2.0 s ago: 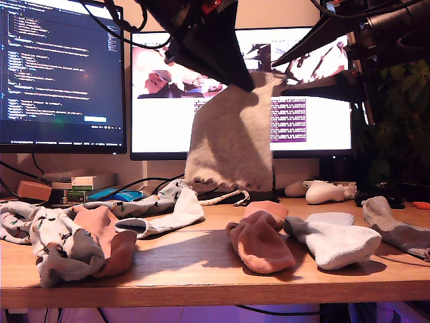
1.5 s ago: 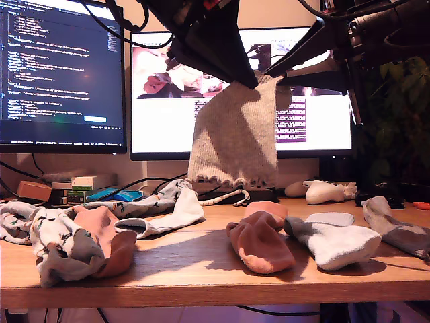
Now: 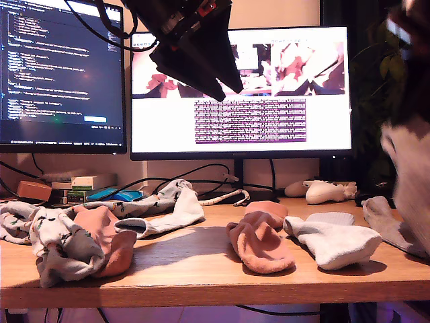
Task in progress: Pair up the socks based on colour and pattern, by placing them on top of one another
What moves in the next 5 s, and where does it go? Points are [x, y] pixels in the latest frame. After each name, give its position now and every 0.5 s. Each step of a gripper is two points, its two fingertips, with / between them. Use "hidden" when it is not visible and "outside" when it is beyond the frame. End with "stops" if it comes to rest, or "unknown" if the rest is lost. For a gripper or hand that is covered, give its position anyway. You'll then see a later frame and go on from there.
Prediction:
grey ribbed sock with frilled cuff: [413, 184] [411, 195] [400, 214] [398, 217] stops
left gripper: [222, 101]/[241, 92] [222, 100]/[241, 92] [222, 100]/[241, 92] [222, 100]/[240, 92] [218, 100]/[229, 95] [206, 101]/[211, 97] [208, 99]/[213, 96] [157, 102]/[160, 100] [122, 130]/[127, 128] [112, 169]/[118, 165] [124, 198]/[132, 189]
right gripper: [390, 126]/[394, 128] [384, 153]/[389, 155] [374, 184]/[379, 185] [368, 184]/[399, 190] [370, 168]/[403, 175] [388, 118]/[399, 121] [406, 62]/[410, 65] [396, 57]/[399, 60] [383, 69]/[386, 72] [374, 78]/[377, 82] [372, 82]/[374, 86]

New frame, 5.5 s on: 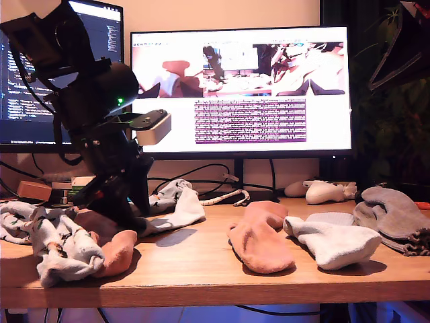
white sock: [168, 218] [168, 218] [180, 212] [230, 171] [276, 131] [293, 111] [321, 130] [324, 162] [329, 178] [319, 194] [332, 205]
left gripper: [137, 230]/[147, 215] [140, 229]/[144, 224] [157, 223]/[161, 219] [212, 142]/[217, 139] [263, 68]/[268, 65] [276, 49]/[280, 46] [295, 75]/[299, 71] [300, 127]/[304, 125] [317, 166]/[322, 163] [314, 179]/[320, 176] [324, 173]/[330, 171]

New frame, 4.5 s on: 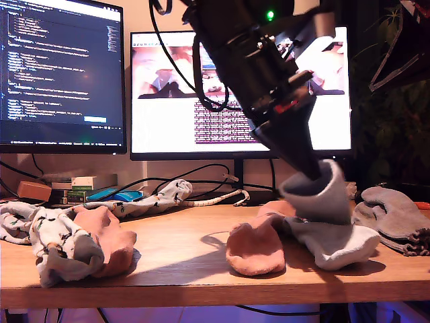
white sock: [319, 194] [332, 205] [336, 229] stops
pink sock: [261, 240] [261, 240] [261, 240] [263, 240] [274, 242] [277, 242] [273, 240] [246, 233] [234, 232] [247, 236] [247, 236]
left gripper: [314, 179]/[320, 176] [324, 173]/[330, 171] [313, 173]/[318, 170] [240, 182]/[244, 180] [254, 222]/[258, 220] [262, 225]/[267, 223] [266, 243]/[271, 241] [240, 235]/[245, 232] [228, 230]/[233, 228] [208, 204]/[213, 201] [160, 184]/[164, 181]
right gripper: [370, 88]/[372, 92] [368, 88]/[371, 91] [366, 86]/[369, 90] [366, 85]/[369, 88] [365, 84]/[368, 87] [366, 85]/[369, 89] [366, 85]/[369, 89] [366, 85]/[369, 89] [366, 85]/[369, 88] [357, 81]/[360, 85] [343, 85]/[346, 89]

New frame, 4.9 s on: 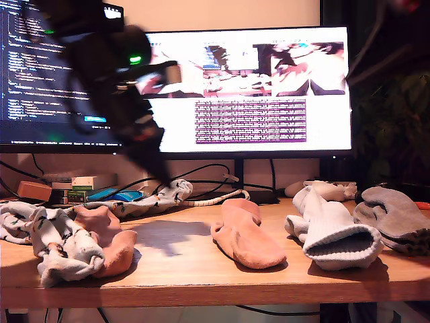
pink sock: [107, 240] [107, 240] [107, 240] [107, 240] [107, 240] [107, 241] [118, 226] [155, 194] [168, 189] [179, 191] [195, 204]
left gripper: [167, 187]/[171, 184] [134, 171]/[138, 168] [121, 178]/[130, 175] [108, 203]/[139, 200] [110, 231]/[141, 231] [122, 245]/[133, 244] [146, 200]/[151, 198] [182, 143]/[187, 141] [193, 132]/[198, 128] [195, 133]/[202, 127] [187, 140]/[201, 131]
right gripper: [345, 80]/[348, 84] [336, 104]/[339, 108] [301, 128]/[305, 132] [298, 132]/[302, 136] [297, 130]/[301, 135] [297, 130]/[302, 135] [286, 120]/[294, 128] [230, 113]/[251, 131] [198, 121]/[221, 140] [201, 132]/[213, 138] [221, 149]/[225, 152]

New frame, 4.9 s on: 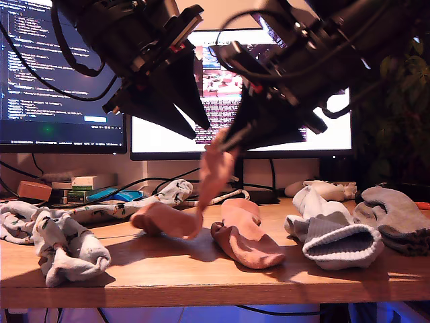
pink sock: [193, 203] [207, 203] [211, 156] [224, 115] [229, 96] [250, 98] stops
left gripper: [194, 139]/[208, 129] [135, 148]/[145, 143] [114, 158]/[121, 157] [106, 212]/[117, 215] [103, 220]/[109, 220] [120, 217]/[126, 215] [106, 198]/[116, 198] [77, 199]/[103, 205] [72, 208]/[95, 215] [70, 216]/[79, 217] [83, 219]/[88, 218]
right gripper: [219, 147]/[224, 151] [230, 144]/[235, 147] [227, 70]/[232, 73] [229, 22]/[234, 25] [231, 8]/[237, 11] [249, 16]/[255, 19] [254, 22]/[259, 24] [252, 20]/[257, 22] stops

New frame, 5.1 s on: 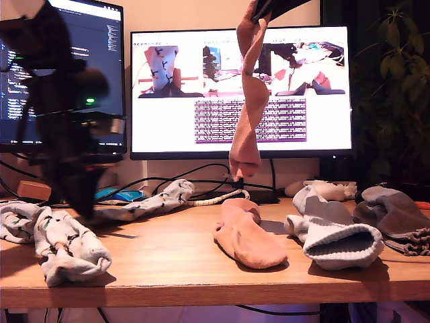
pink sock: [251, 96] [251, 86] [251, 116] [251, 145] [239, 141] [242, 174] [252, 194] [263, 212] [267, 221] [270, 227] [270, 227]
white bird-patterned sock: [138, 207] [140, 218] [149, 227] [157, 237] [158, 236] [161, 237] stops
left gripper: [86, 219]/[91, 219] [124, 230]/[129, 229] [145, 233]/[150, 232] [166, 237]/[172, 235] [166, 236]/[172, 234] [170, 236]/[176, 234] [170, 237]/[179, 233] [169, 237]/[184, 231] [171, 218]/[195, 205] [173, 193]/[208, 173] [169, 140]/[184, 132]
right gripper: [252, 19]/[257, 20] [251, 13]/[257, 14] [247, 47]/[252, 48] [243, 81]/[248, 83] [235, 72]/[241, 74] [231, 123]/[236, 125] [236, 147]/[249, 151] [246, 150]/[275, 161] [257, 147]/[287, 158] [267, 143]/[296, 151] [261, 178]/[288, 188]

